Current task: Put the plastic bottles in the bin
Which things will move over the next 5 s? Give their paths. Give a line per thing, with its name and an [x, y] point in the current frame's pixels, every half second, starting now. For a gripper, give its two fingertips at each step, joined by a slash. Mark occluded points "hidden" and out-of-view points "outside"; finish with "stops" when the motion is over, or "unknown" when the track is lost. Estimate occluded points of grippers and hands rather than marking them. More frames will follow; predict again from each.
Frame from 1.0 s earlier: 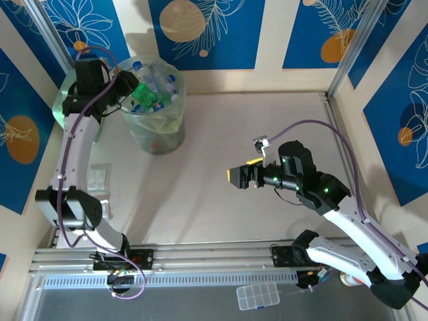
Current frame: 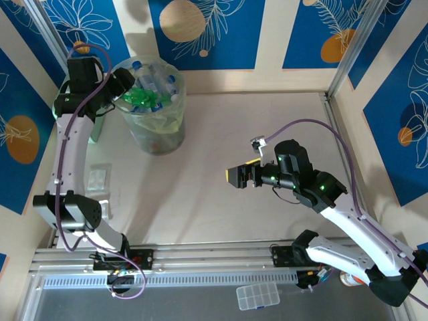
robot's left gripper: [114, 93]/[129, 79] [129, 85]/[143, 79] [133, 90]/[149, 87] [126, 88]/[150, 85] [122, 120]/[149, 124] [120, 147]/[147, 147] [120, 162]/[145, 161] [123, 157]/[146, 157] [129, 152]/[151, 154] stops
robot's right gripper: [228, 171]/[247, 164] [226, 170]/[245, 164] [225, 171]/[244, 164] [226, 163]/[246, 156] [240, 141]/[264, 133] [281, 137]/[305, 143] [277, 146]/[301, 148] [274, 149]/[296, 150] [270, 149]/[291, 148] stops

